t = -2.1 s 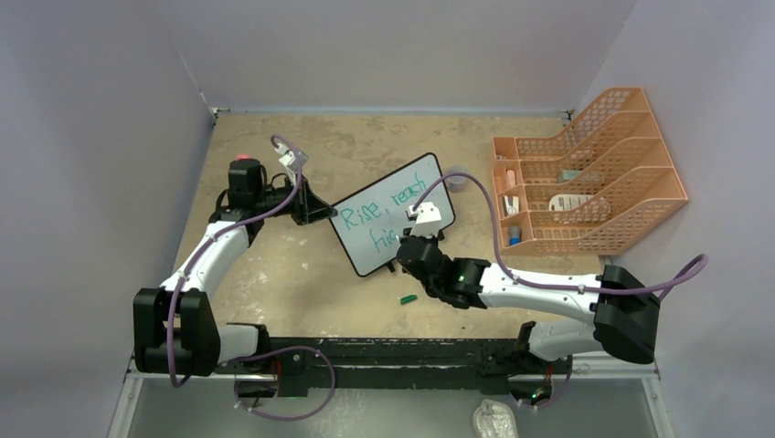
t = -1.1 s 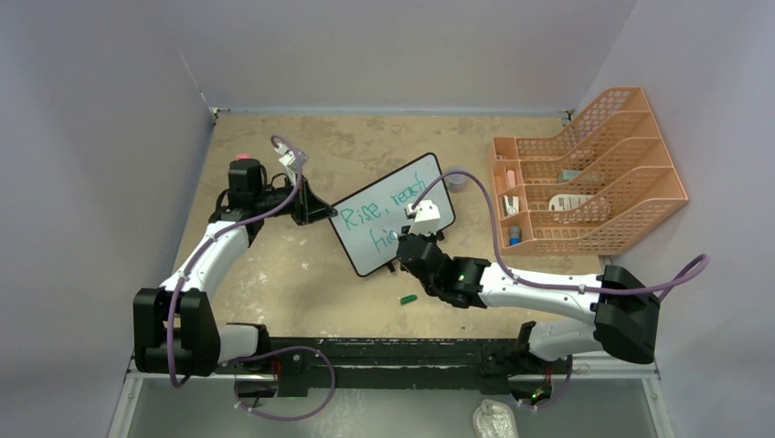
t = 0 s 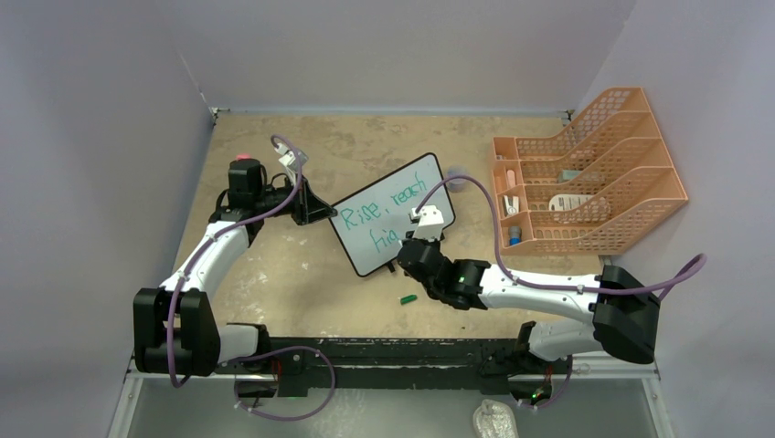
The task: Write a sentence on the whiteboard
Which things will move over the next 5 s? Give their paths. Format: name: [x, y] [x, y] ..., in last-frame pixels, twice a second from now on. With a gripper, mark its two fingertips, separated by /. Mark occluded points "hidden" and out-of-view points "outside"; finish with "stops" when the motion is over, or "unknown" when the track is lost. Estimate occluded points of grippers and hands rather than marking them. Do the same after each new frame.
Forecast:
robot's right gripper: [407, 249]/[410, 248] [408, 252]/[411, 251] [407, 254]/[410, 254] [406, 255]/[409, 254] [403, 252]/[406, 252] [407, 245]/[410, 245] [410, 239]/[413, 238] [405, 233]/[409, 233] [403, 232]/[406, 232] [401, 232]/[405, 231] [408, 240]/[411, 240]

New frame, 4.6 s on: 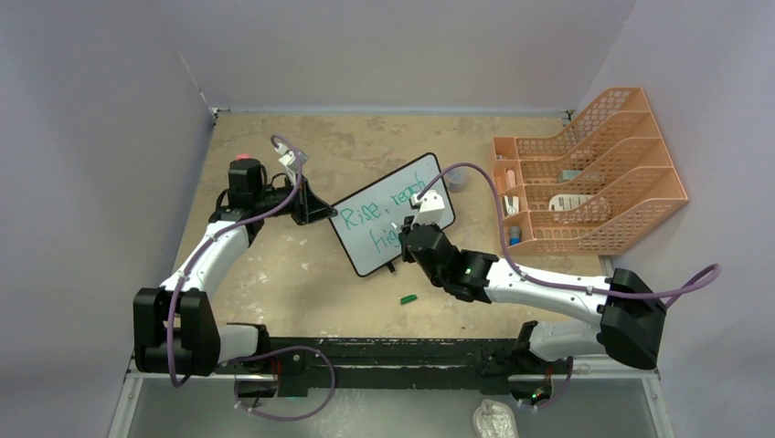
white marker pen: [403, 233] [410, 241] [412, 243] [410, 240] [408, 239] [407, 238] [409, 236] [411, 235] [413, 238] [416, 239] [420, 236]
robot's right gripper: [402, 232]/[405, 232] [409, 242]/[412, 241] [410, 243]/[413, 243] [410, 240]/[413, 239] [405, 237]/[408, 237] [405, 237]/[408, 236] [408, 235]/[411, 234] [409, 235]/[412, 234] [412, 238]/[415, 238] [414, 241]/[418, 241] [418, 235]/[421, 235]

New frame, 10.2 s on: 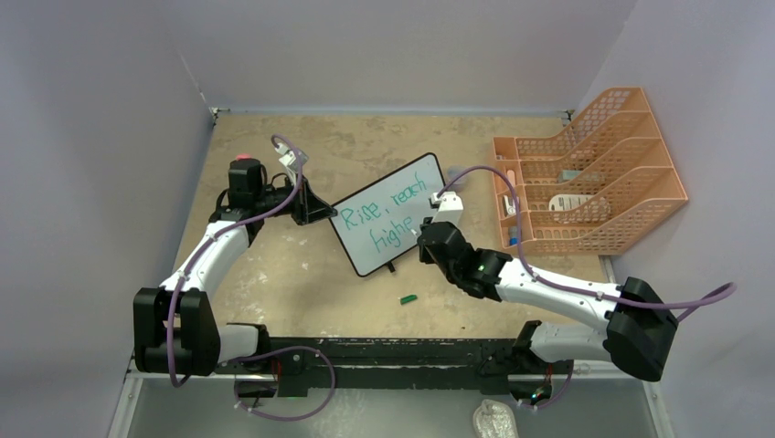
white marker pen: [423, 238] [426, 237] [426, 230] [425, 228] [426, 230] [428, 236] [429, 235] [427, 231] [427, 227] [430, 226] [435, 227]
robot's right gripper: [420, 237]/[424, 237] [425, 236]/[428, 235] [424, 230]/[427, 229] [423, 226]/[426, 226] [423, 228]/[427, 228] [427, 236]/[430, 235] [426, 234]/[429, 234] [423, 227]/[426, 227] [425, 226]/[428, 225] [427, 224]/[430, 224] [433, 228]/[436, 228]

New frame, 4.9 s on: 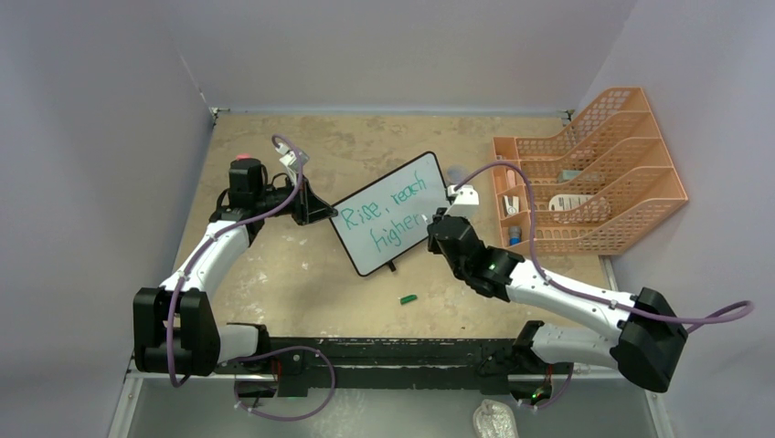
white marker pen: [434, 226] [437, 229] [438, 227] [448, 225] [460, 222] [472, 220] [477, 219] [480, 219] [481, 219] stops
robot's left gripper: [337, 210]/[337, 211] [336, 210]/[337, 211] [336, 210]/[337, 211] [333, 209]/[337, 212] [321, 183]/[335, 191] [349, 220]/[363, 229] [400, 277]/[410, 287] [405, 291]/[413, 298] [405, 296]/[412, 303] [405, 296]/[411, 303] [409, 306]/[412, 310]
robot's right gripper: [431, 225]/[434, 225] [436, 227]/[439, 227] [434, 225]/[437, 225] [441, 223]/[445, 223] [458, 219]/[461, 219] [473, 217]/[476, 217] [477, 216]/[480, 217] [482, 218]/[485, 219] [482, 218]/[486, 219] [484, 218]/[487, 219] [489, 216]/[492, 217]

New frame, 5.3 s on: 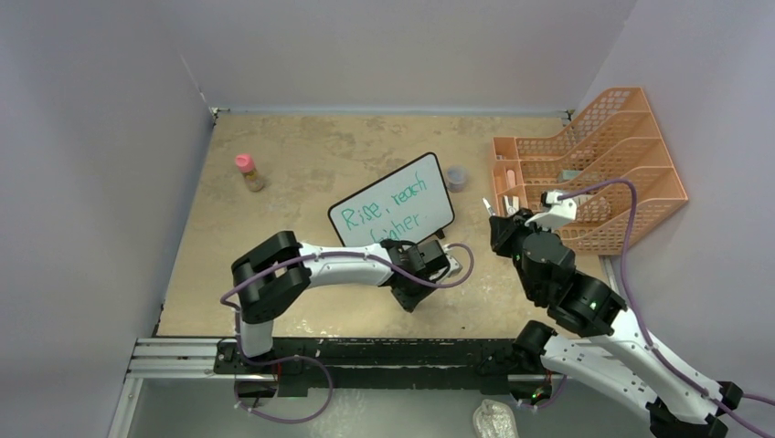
white marker pen: [493, 217] [489, 209] [473, 206] [463, 219] [476, 218] [484, 217] [488, 216] [492, 217] [493, 209] [477, 202] [459, 201]
green marker cap: hidden hidden [414, 268] [419, 264] hidden hidden [418, 265] [418, 266] [416, 260] [407, 205] [407, 189]
robot's left gripper: [408, 305]/[411, 309] [389, 294]/[391, 298] [388, 247]/[389, 249] [391, 264]/[397, 271] [411, 269]/[421, 277] [415, 261]/[422, 267] [420, 261]/[425, 266] [421, 264]/[423, 266] [421, 258]/[423, 259] [407, 197]/[410, 197] [404, 162]/[406, 161]
robot's right gripper: [494, 216]/[497, 216] [492, 208]/[496, 209] [469, 208]/[472, 207] [464, 218]/[467, 218] [476, 219]/[479, 220] [490, 215]/[493, 216] [491, 215]/[494, 216] [494, 216]/[497, 217] [495, 209]/[498, 210] [479, 202]/[482, 202] [445, 195]/[448, 194]

